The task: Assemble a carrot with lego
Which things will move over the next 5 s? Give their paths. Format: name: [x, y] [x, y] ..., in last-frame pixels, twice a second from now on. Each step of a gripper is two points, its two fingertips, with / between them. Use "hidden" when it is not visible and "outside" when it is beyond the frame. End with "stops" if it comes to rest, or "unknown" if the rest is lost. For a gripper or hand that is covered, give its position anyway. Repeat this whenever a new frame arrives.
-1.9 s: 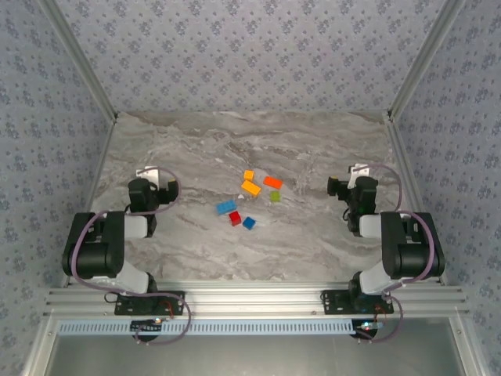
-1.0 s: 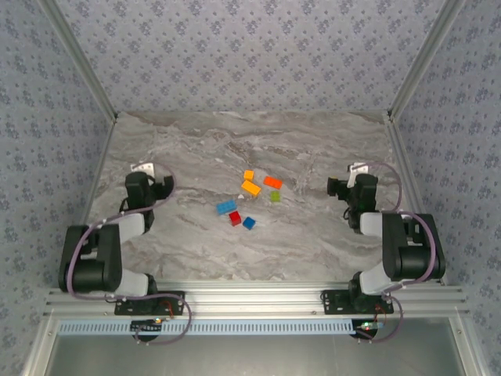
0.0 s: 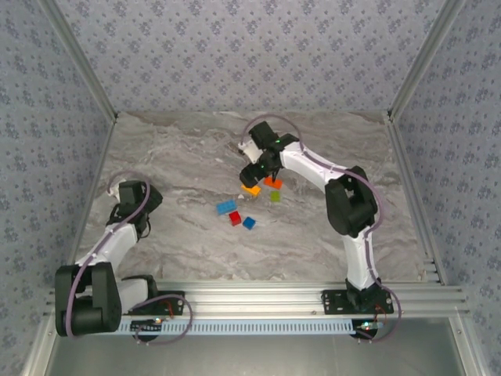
robot's right gripper: [247, 180]/[262, 168] [244, 190]/[257, 177] [246, 194]/[258, 182] [248, 194]/[257, 186] [249, 193]/[256, 186] [252, 191]/[257, 186] [246, 195]/[253, 191] [228, 216]/[236, 212] [232, 217]/[240, 214] stops

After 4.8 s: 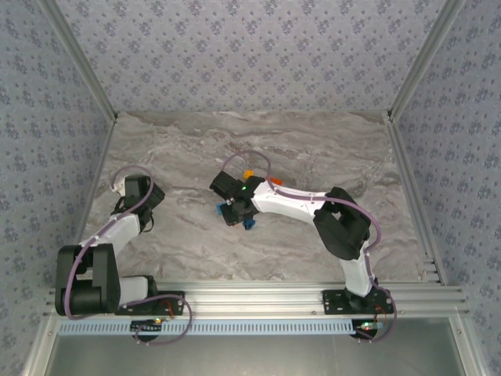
long yellow lego brick: hidden hidden [233, 219] [234, 215] [241, 207] [253, 199] hidden hidden [250, 197] stops
robot's right gripper: [231, 218]/[239, 215] [231, 219]/[239, 215] [231, 219]/[239, 216] [231, 218]/[239, 214] [239, 203]/[246, 199] [253, 201]/[259, 196] [250, 201]/[255, 195] [247, 203]/[258, 191] [222, 178]/[232, 159] [226, 212]/[231, 194] [226, 215]/[231, 197]

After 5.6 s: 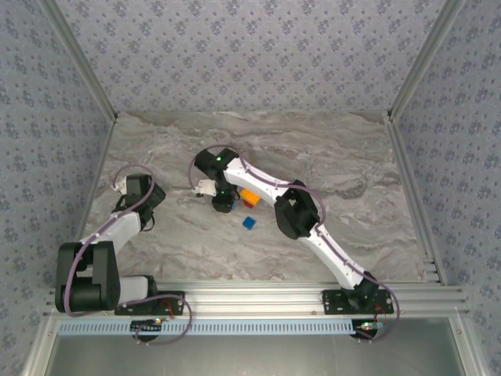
long light blue lego brick: [226, 206] [223, 191] [248, 175] [248, 185] [249, 191] stops
robot's right gripper: [225, 209]/[227, 200] [219, 194]/[224, 187] [243, 175]/[250, 169] [245, 189]/[252, 184] [247, 193]/[254, 188] [247, 195]/[253, 190] stops

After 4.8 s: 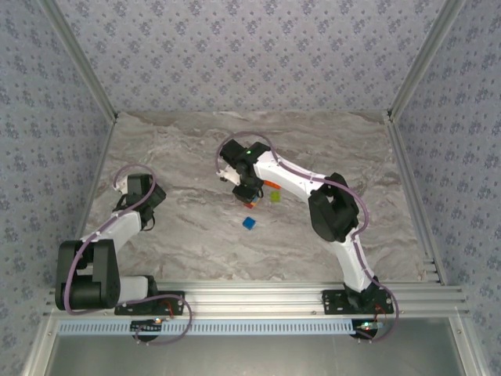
long yellow lego brick: [250, 197] [250, 197] [250, 197] [250, 197] [240, 190] [240, 203] stops
small red lego brick: [249, 202] [249, 202] [249, 202] [249, 201] [239, 194] [238, 207] stops
long light blue lego brick: [250, 193] [250, 193] [250, 193] [250, 192] [241, 185] [239, 199] stops
robot's right gripper: [246, 199]/[251, 192] [247, 198]/[253, 192] [248, 200]/[253, 194] [247, 195]/[253, 189] [235, 188]/[242, 182] [235, 203]/[241, 197] [234, 206]/[243, 198] [232, 203]/[246, 190] [235, 161]/[251, 152] [237, 176]/[253, 169] [241, 179]/[255, 173]

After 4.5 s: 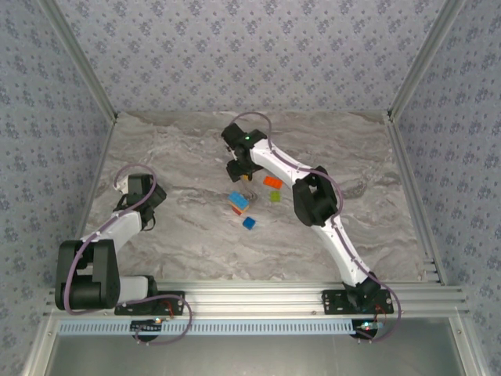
small yellow lego brick: [247, 175] [250, 178] [254, 181] [256, 183] [256, 183] [256, 183] hidden hidden hidden hidden hidden
robot's right gripper: [237, 176]/[253, 168] [241, 179]/[255, 173] [244, 176]/[256, 170] [247, 176]/[254, 172] [249, 177]/[263, 172] [249, 186]/[264, 182] [249, 185]/[263, 183] [251, 185]/[262, 183] [249, 181]/[258, 179] [248, 174]/[257, 169] [238, 192]/[245, 186]

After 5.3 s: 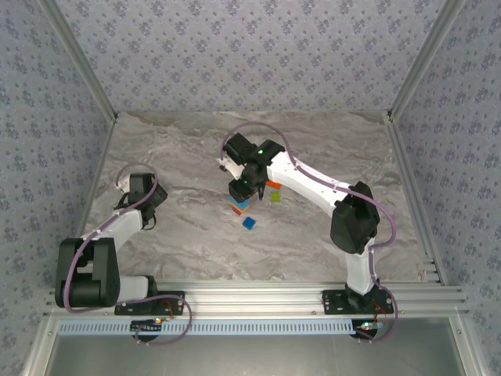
robot's right gripper: [238, 196]/[245, 191] [237, 201]/[244, 195] [237, 202]/[244, 196] [237, 202]/[244, 196] [237, 203]/[244, 197] [238, 204]/[244, 197] [237, 205]/[244, 197] [240, 214]/[249, 203] [236, 208]/[248, 194] [239, 191]/[244, 187] [233, 190]/[238, 186]

